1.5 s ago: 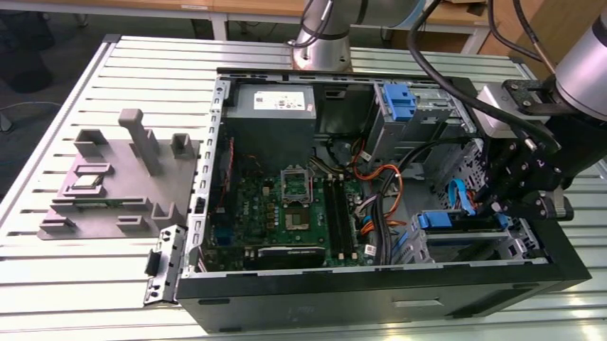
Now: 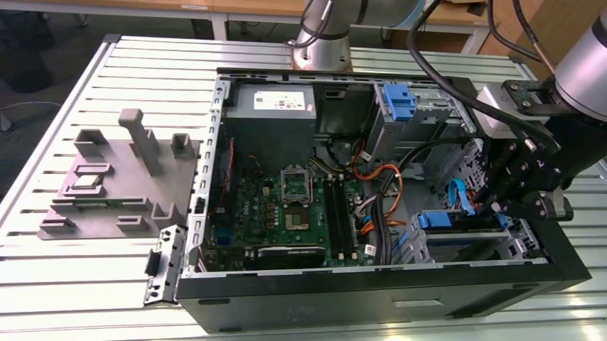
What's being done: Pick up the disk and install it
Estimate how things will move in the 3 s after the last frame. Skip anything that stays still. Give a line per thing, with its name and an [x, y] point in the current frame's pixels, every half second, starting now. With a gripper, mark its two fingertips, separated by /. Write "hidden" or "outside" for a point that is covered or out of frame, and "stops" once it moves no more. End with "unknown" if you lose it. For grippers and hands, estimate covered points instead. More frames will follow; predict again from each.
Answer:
gripper: [487, 201]/[492, 211] [490, 198]/[495, 208] [493, 194]/[498, 204] [497, 190]/[502, 200] stops

